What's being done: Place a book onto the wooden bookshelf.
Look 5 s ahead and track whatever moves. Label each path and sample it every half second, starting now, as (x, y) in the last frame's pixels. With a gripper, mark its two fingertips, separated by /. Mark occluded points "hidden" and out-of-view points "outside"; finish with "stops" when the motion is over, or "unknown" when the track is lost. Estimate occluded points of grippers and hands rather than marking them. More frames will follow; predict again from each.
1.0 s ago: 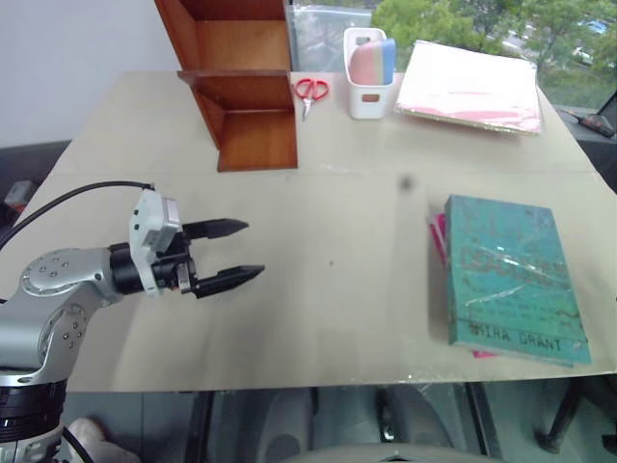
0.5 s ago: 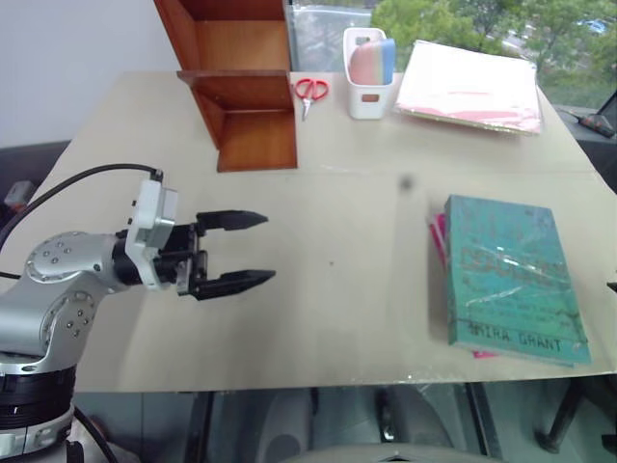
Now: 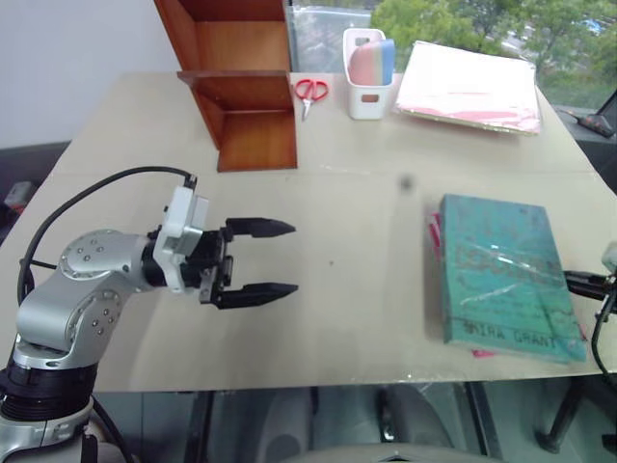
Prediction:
teal book: (504, 276) (497, 274) (412, 252) (378, 242) (371, 239) (363, 236) (367, 236) (368, 233) (368, 233) (354, 225) (378, 73)
pink book: (501, 280) (501, 280) (423, 265) (390, 256) (384, 253) stops
left gripper: (296, 229)/(298, 287) (296, 232)/(301, 289) (287, 240)/(292, 297) (265, 241)/(274, 292) (244, 239)/(258, 282) (228, 236)/(248, 274) (228, 209)/(253, 234) (304, 211)/(290, 223) (344, 214)/(326, 230) (325, 211)/(317, 220) (340, 73)/(332, 82)
right gripper: (553, 272)/(554, 281) (548, 284)/(550, 288) (472, 276)/(472, 281) (438, 261)/(439, 265) (433, 243)/(434, 248) (419, 233)/(420, 238) (459, 239)/(449, 263) (438, 206)/(414, 263) (428, 203)/(398, 257) (432, 205)/(399, 257) (440, 174)/(404, 223)

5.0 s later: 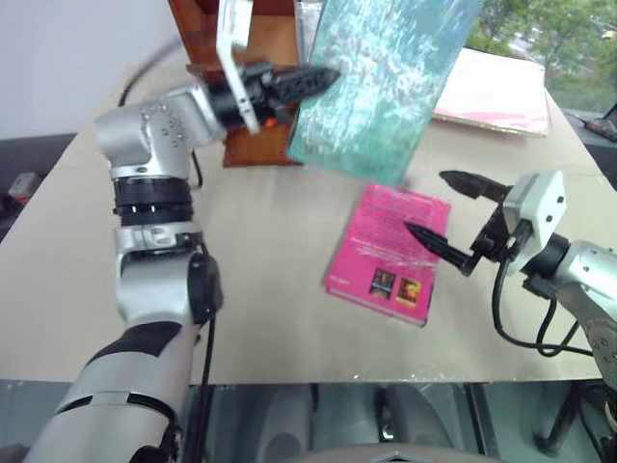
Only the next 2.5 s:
teal book: (378, 73) (341, 49) (291, 53) (256, 51) stops
left gripper: (340, 73)/(332, 82) (320, 40)/(312, 53) (278, 36)/(275, 55) (249, 44)/(253, 70) (254, 121)/(268, 147) (258, 197)/(283, 224)
right gripper: (440, 174)/(404, 223) (455, 137)/(413, 187) (469, 105)/(421, 157) (477, 88)/(427, 143) (483, 140)/(441, 186) (489, 192)/(454, 230)

